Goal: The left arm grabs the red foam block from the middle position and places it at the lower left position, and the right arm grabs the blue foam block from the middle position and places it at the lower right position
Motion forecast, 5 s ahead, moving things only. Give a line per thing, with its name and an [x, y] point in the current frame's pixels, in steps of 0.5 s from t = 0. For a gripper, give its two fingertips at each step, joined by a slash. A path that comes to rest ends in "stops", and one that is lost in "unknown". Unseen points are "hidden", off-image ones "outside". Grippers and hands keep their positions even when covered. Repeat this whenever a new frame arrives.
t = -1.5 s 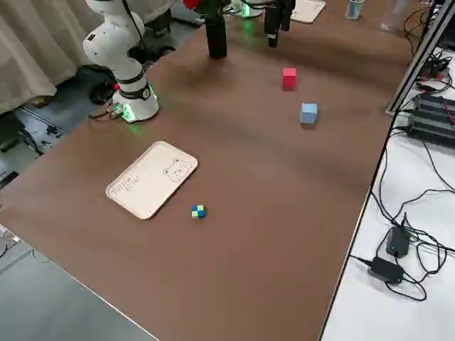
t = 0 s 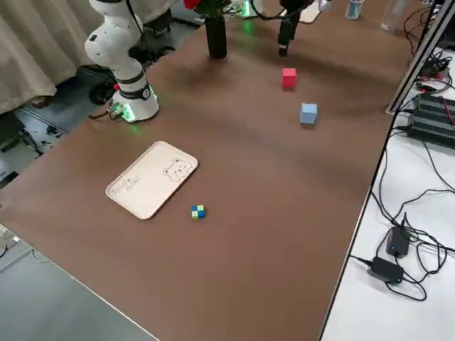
red foam block: [289, 78] [289, 78] [289, 78] [289, 78] [289, 78] [289, 78] [289, 78] [289, 78] [300, 62] [315, 42] [329, 22]
robot's left gripper: outside [327, 7]/outside [318, 38]/[318, 31] [307, 54]/[305, 46] [294, 65]/[294, 56] [292, 72]/[290, 61] [294, 76]/[291, 67] [293, 79]/[290, 69] [291, 81]/[289, 75] [305, 61]/[301, 54] [331, 29]/[326, 22]
robot's right gripper: [282, 55]/[289, 40] [286, 74]/[290, 58] [288, 86]/[291, 68] [292, 98]/[294, 78] [295, 105]/[298, 85] [303, 101]/[306, 82] [309, 99]/[312, 82] [312, 107]/[314, 90] [312, 113]/[313, 97] [312, 117]/[313, 101] [311, 120]/[312, 104]

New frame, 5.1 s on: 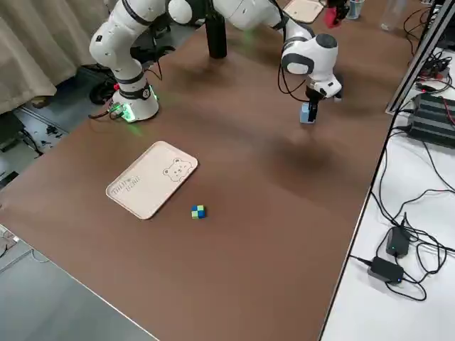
red foam block: [332, 18] hidden hidden hidden hidden hidden hidden [299, 11] stops
blue foam block: [309, 114] [307, 114] [301, 112] [291, 106] [272, 104] [249, 109] [222, 123] [197, 139] [178, 159] [161, 177] [151, 183]
robot's left gripper: [336, 23]/[330, 16] outside outside outside [312, 9]/[305, 3] [304, 15]/[297, 10] [303, 17]/[293, 8] [303, 13]/[293, 2] [321, 2]/outside outside outside
robot's right gripper: [311, 120]/[312, 105] [311, 119]/[311, 110] [308, 115]/[309, 106] [294, 108]/[298, 98] [275, 111]/[280, 100] [250, 113]/[257, 102] [223, 130]/[230, 118] [198, 146]/[207, 135] [179, 167]/[187, 155] [163, 182]/[170, 170] [149, 190]/[155, 178]

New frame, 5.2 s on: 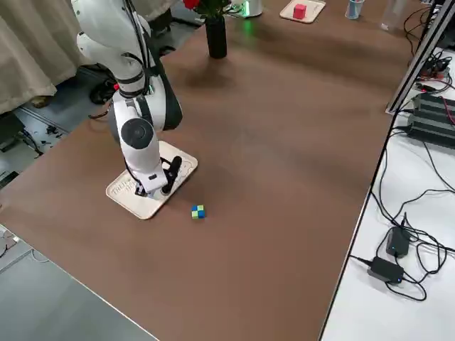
robot's right gripper: [146, 192]/[152, 179] [147, 192]/[152, 179] [147, 192]/[152, 179] [148, 192]/[153, 179] [146, 194]/[154, 173] [151, 181]/[159, 156] [194, 149]/[203, 125] [249, 104]/[260, 87] [264, 71]/[278, 57] [259, 77]/[274, 61] [256, 64]/[272, 47]

